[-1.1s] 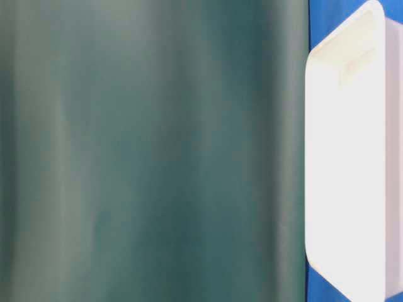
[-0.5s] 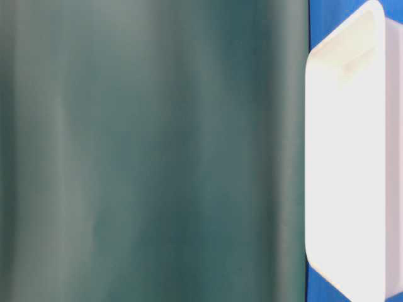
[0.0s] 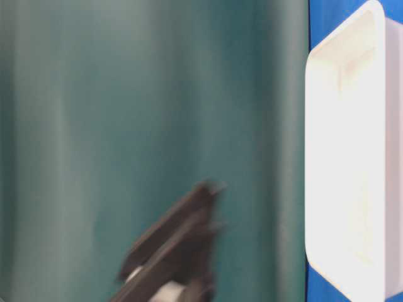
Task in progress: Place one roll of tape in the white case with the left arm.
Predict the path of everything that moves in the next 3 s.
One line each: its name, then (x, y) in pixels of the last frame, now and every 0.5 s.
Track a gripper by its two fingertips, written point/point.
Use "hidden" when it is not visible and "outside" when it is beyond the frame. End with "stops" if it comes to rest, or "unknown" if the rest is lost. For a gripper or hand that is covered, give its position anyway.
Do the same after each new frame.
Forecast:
red tape roll: hidden hidden hidden hidden (320, 152) (313, 164) (359, 169)
black and white robot gripper: (220, 186)/(222, 226) outside outside outside (345, 149)/(351, 156) (329, 155)/(335, 160) (367, 159)/(374, 164)

